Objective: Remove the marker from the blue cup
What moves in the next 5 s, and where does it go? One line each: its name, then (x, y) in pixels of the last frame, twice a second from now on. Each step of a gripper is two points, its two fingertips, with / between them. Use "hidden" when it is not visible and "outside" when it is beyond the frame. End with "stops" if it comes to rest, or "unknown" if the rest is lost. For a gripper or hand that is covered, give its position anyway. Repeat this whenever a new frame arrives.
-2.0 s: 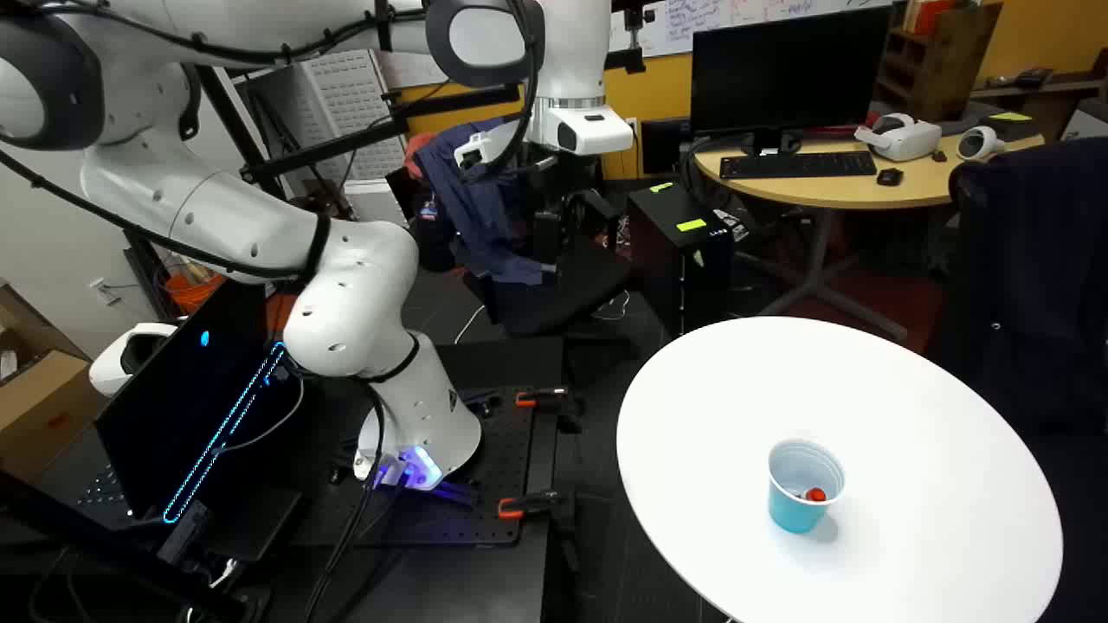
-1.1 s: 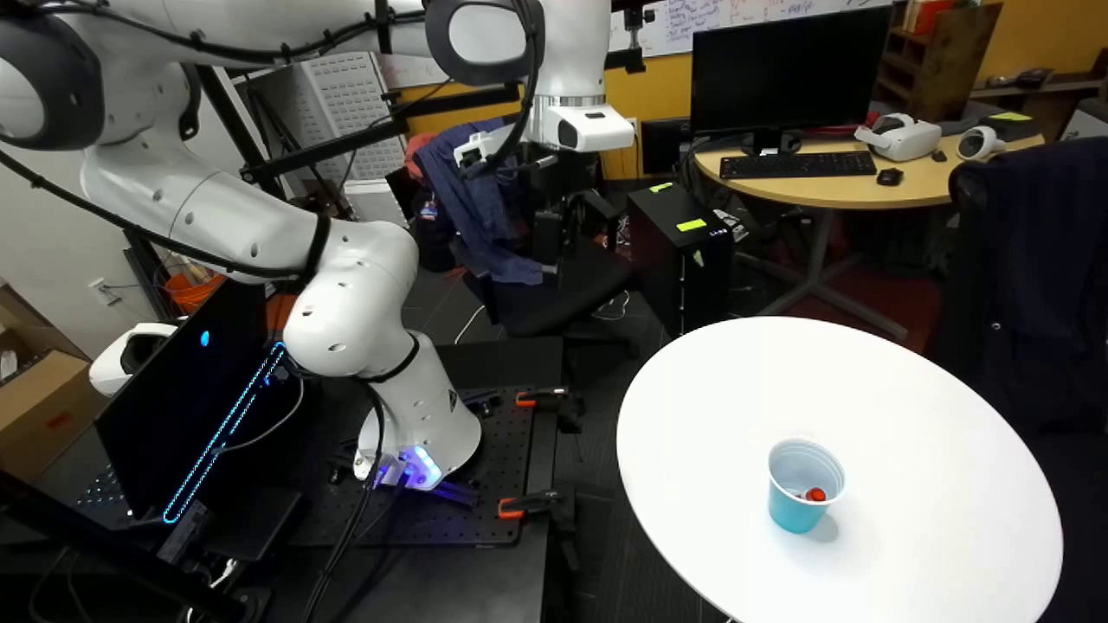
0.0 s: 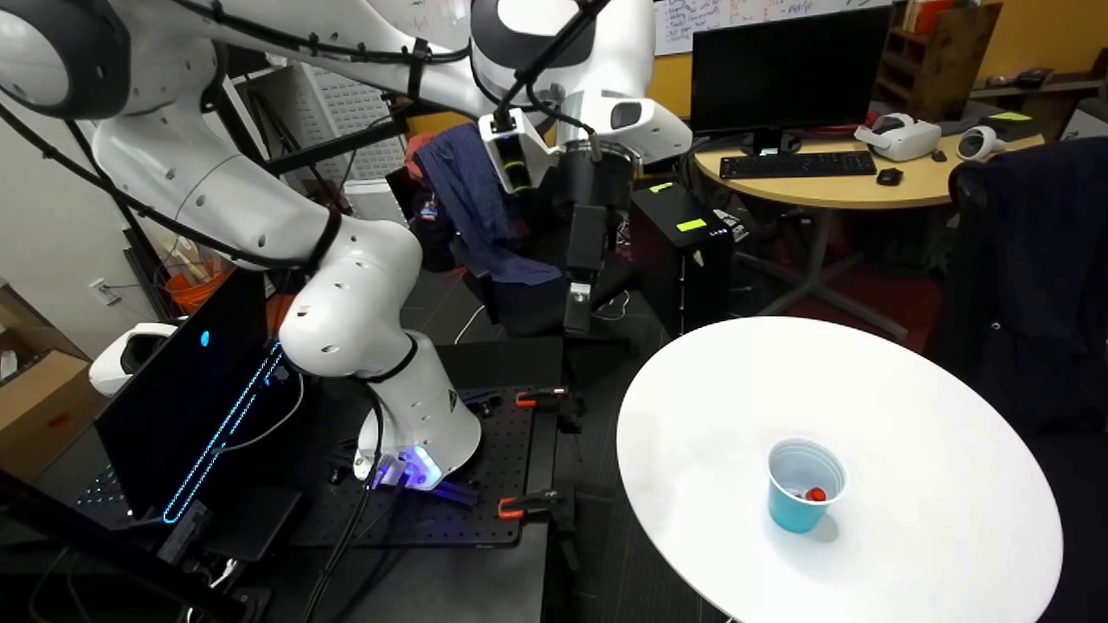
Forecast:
gripper: (581, 330)/(578, 332) (660, 349)/(630, 355) (712, 375)/(650, 374) (730, 389)/(652, 389) (727, 393)/(649, 391) (732, 402)/(653, 400) (765, 415)/(681, 414) (802, 412)/(719, 419) (799, 439)/(730, 441) (808, 439)/(747, 443) (806, 428)/(758, 433)

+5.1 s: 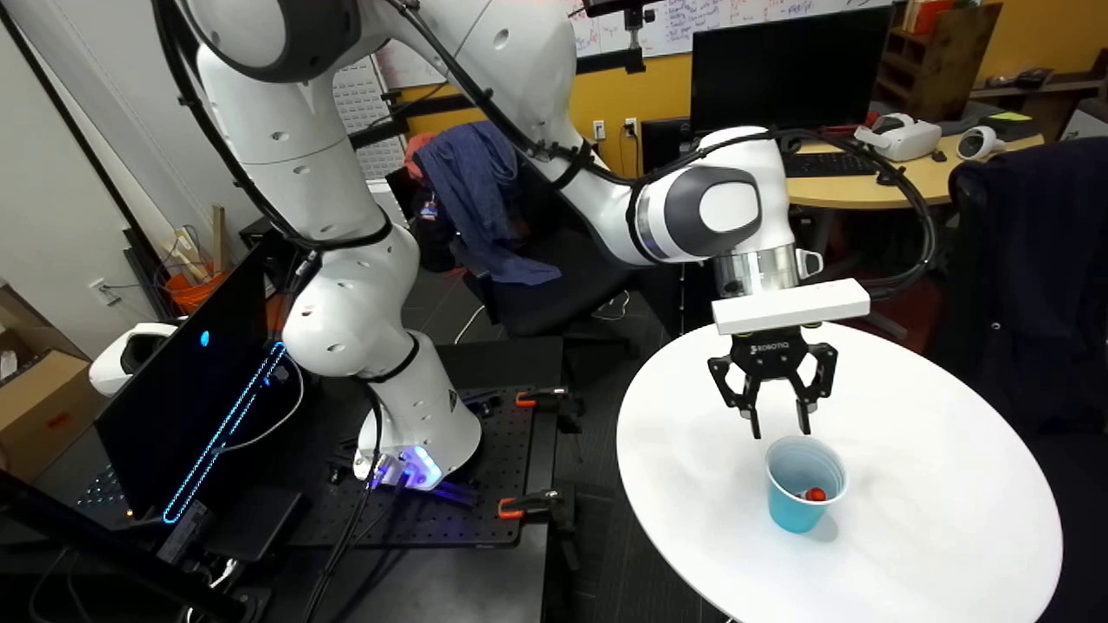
gripper: (805, 429)/(759, 434) (807, 443)/(762, 448) (813, 458)/(768, 463) (836, 463)/(790, 468) (837, 473)/(793, 478) (830, 473)/(788, 477) (828, 475)/(789, 479) (829, 482)/(793, 485) (832, 492)/(797, 494) (825, 502)/(806, 502) (830, 501)/(814, 501)

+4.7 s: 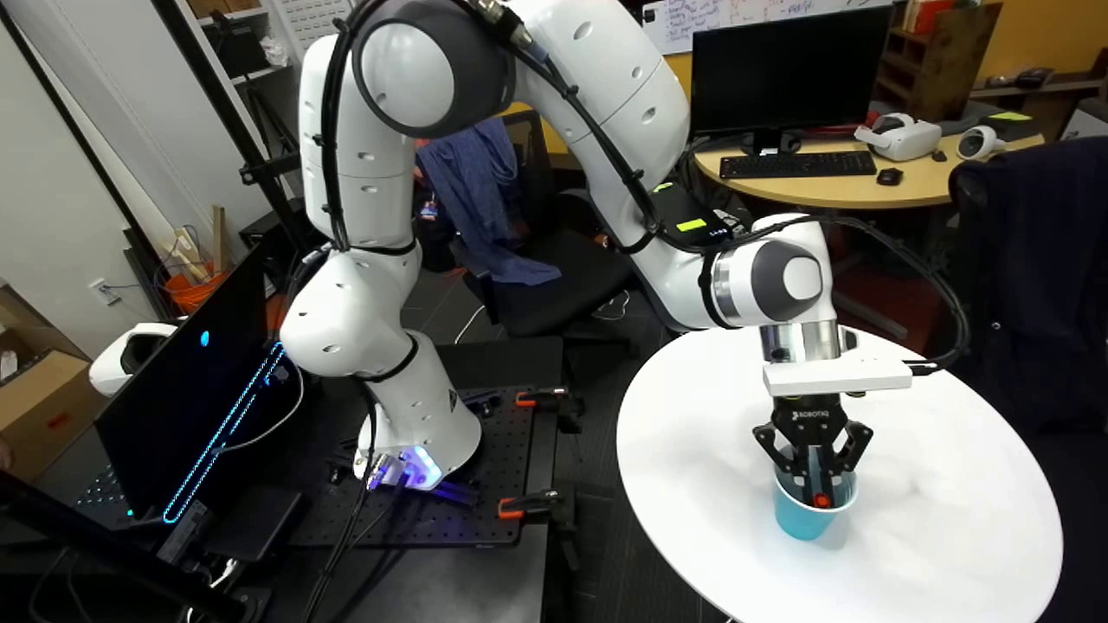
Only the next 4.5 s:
red-capped marker: (814, 505) (818, 491) (809, 475) (791, 453) (794, 423) (803, 389) (795, 367) (772, 356) (750, 374) (741, 395)
gripper: (826, 502)/(811, 502) (832, 495)/(817, 496) (825, 472)/(809, 472) (797, 453)/(780, 453) (802, 418)/(784, 420) (813, 378)/(796, 382) (803, 360)/(789, 365) (785, 350)/(773, 355) (761, 360)/(750, 363) (765, 364)/(739, 371)

